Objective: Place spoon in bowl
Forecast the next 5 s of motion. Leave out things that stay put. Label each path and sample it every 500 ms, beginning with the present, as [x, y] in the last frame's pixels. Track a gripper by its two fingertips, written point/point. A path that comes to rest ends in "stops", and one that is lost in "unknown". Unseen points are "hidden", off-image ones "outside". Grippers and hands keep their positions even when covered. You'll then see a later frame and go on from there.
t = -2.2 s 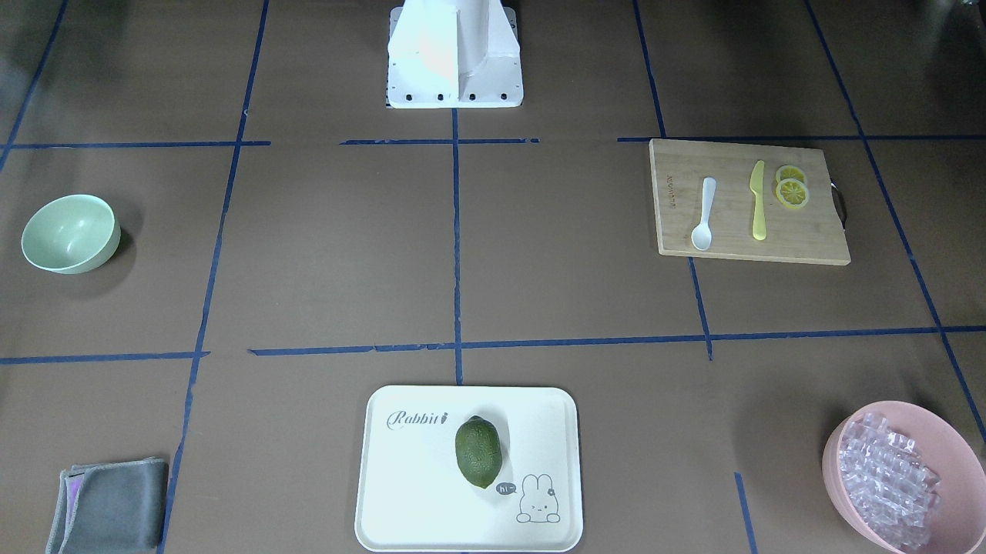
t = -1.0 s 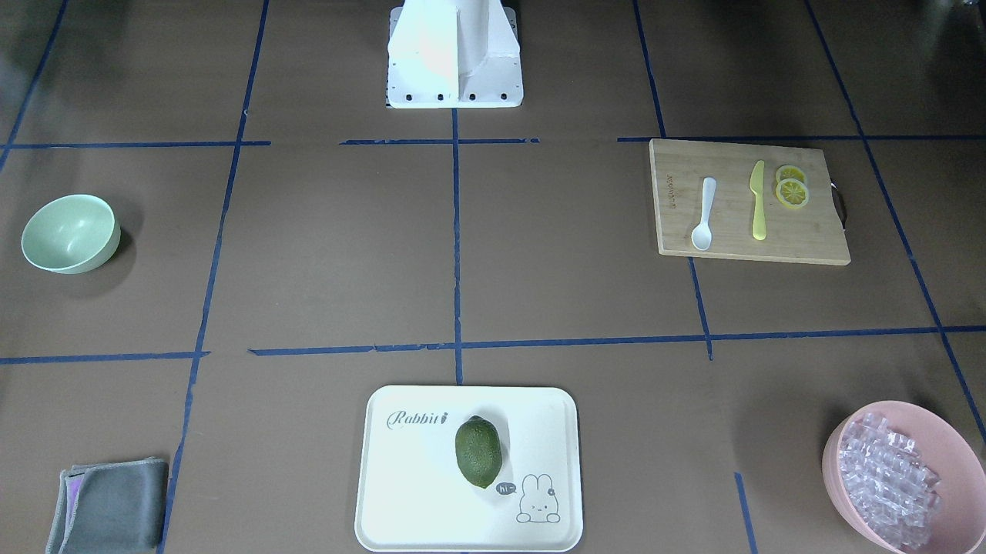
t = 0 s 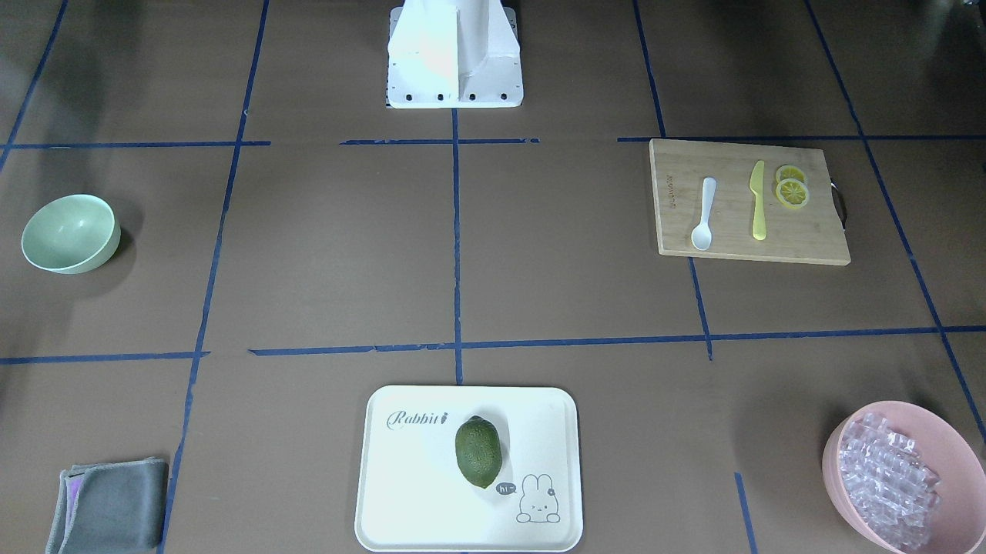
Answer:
mint green bowl: [71, 234] [73, 234] [76, 234] [117, 234] [202, 234] [355, 222] [433, 226] [456, 235] stops
robot's left gripper: outside outside outside outside outside outside/[964, 175] outside/[951, 176] outside/[949, 177] [975, 195]/[924, 181] [847, 218]/[795, 200] [761, 229]/[710, 211]
robot's right gripper: outside [34, 242]/outside [54, 244]/[11, 247] [46, 245]/[44, 245] [147, 240]/[145, 240] [336, 220]/[334, 220] [411, 226]/[409, 226] [420, 232]/[418, 231] [431, 226]/[407, 223] [342, 199]/[291, 192] [108, 196]/[56, 190]

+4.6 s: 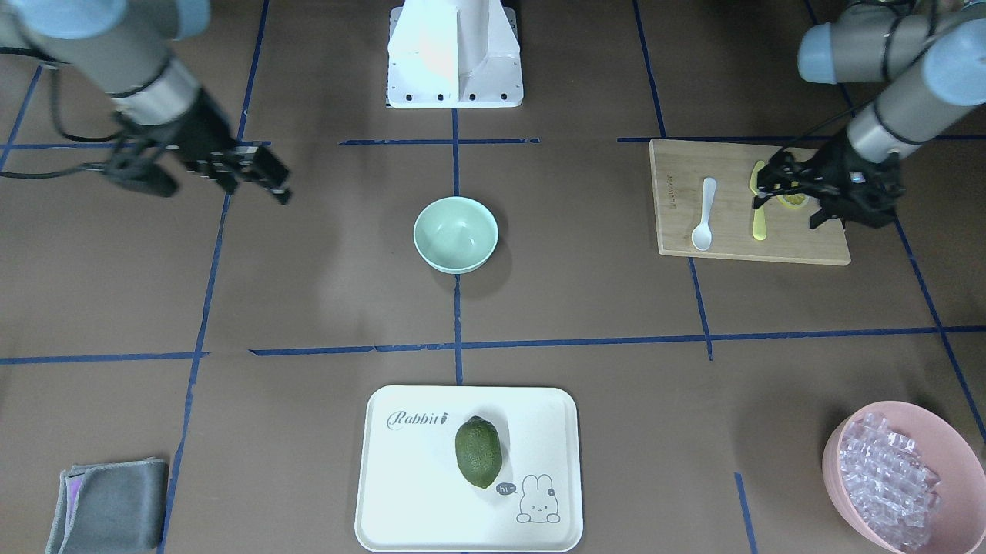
white plastic spoon: [704, 217] [704, 217] [704, 217] [703, 216] [703, 216] [664, 213] [589, 209] [513, 205] [467, 206] [465, 212] [462, 219]
robot's left gripper: [811, 224]/[758, 207] [753, 228]/[704, 210] [733, 226]/[690, 209] [724, 225]/[691, 212] [714, 222]/[692, 213] [698, 213]/[689, 210] [624, 209]/[616, 205] [510, 198]/[501, 194] [464, 205]/[455, 202] [460, 216]/[451, 213] [489, 229]/[453, 221]
robot's right gripper: [284, 201]/[234, 193] [61, 190]/[6, 187] [16, 183]/outside stops

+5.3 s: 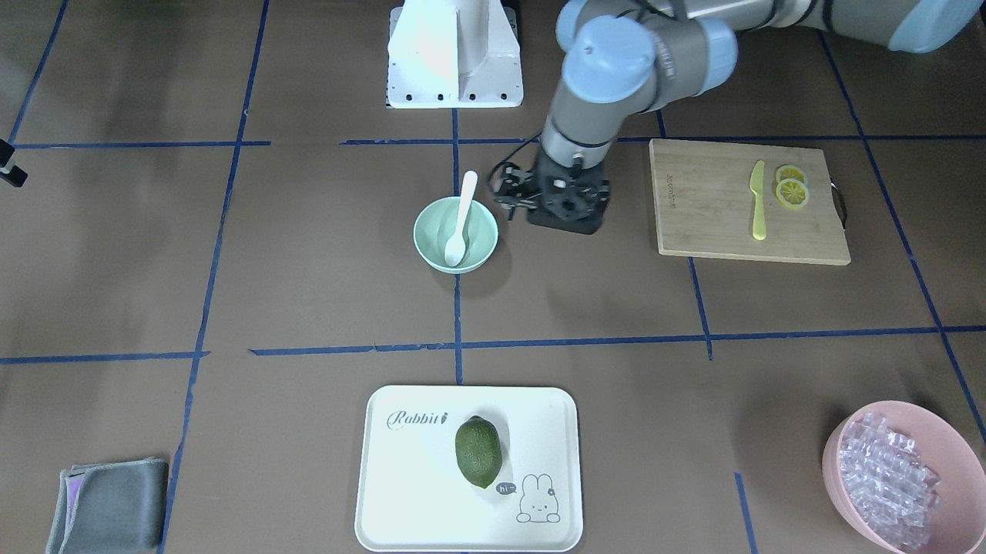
robot's left gripper: [567, 230]/[511, 220] [732, 222]/[672, 208] [951, 205]/[886, 189] outside outside outside outside outside outside outside outside
robot's right gripper: [13, 184]/outside outside outside outside stops

